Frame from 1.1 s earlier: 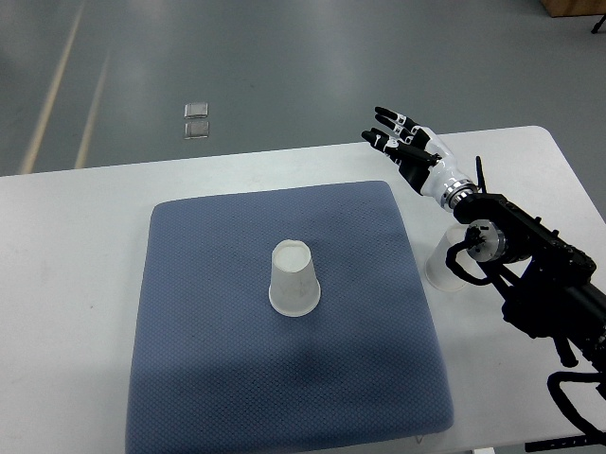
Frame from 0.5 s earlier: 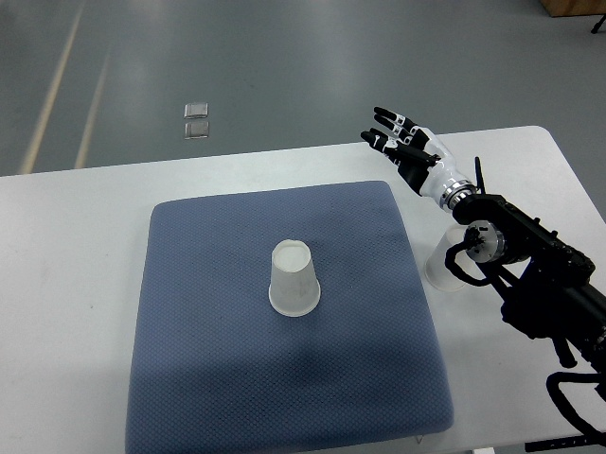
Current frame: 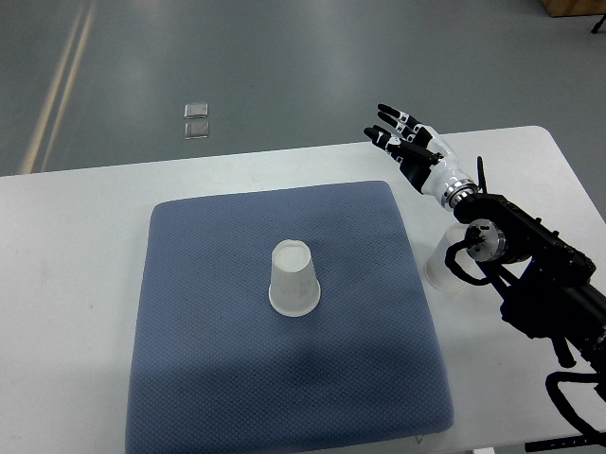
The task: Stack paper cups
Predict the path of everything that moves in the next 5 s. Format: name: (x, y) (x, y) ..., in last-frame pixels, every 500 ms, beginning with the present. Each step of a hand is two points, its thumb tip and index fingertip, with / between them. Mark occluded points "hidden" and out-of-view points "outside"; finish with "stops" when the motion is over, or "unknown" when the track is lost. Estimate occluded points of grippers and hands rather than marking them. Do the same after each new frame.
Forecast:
right robot hand: (365, 131)/(379, 107) (365, 131)/(380, 107) (411, 131)/(393, 94) (455, 157)/(425, 102) (467, 194)/(441, 137) (473, 226)/(441, 178) (479, 259)/(442, 219) (476, 260)/(441, 224) (470, 256)/(437, 223) (462, 263)/(428, 230) (460, 266)/(426, 235)

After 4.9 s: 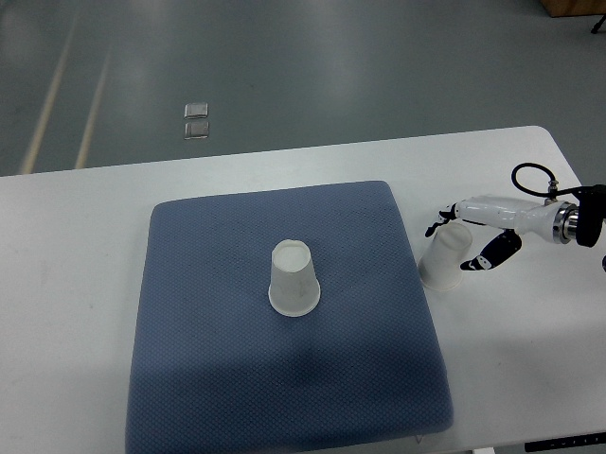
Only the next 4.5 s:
white paper cup: (445, 257) (445, 257) (437, 205) (364, 174) (290, 190) (287, 217) (292, 238) (293, 260) (294, 274) (294, 274)
right robot hand: (460, 267)/(426, 236) (461, 265)/(427, 235) (450, 208)/(421, 179) (380, 173)/(346, 143) (305, 187)/(265, 160) (298, 213)/(258, 192) (305, 231)/(262, 211) (318, 240)/(266, 214) (331, 230)/(284, 197) (350, 169)/(345, 130)

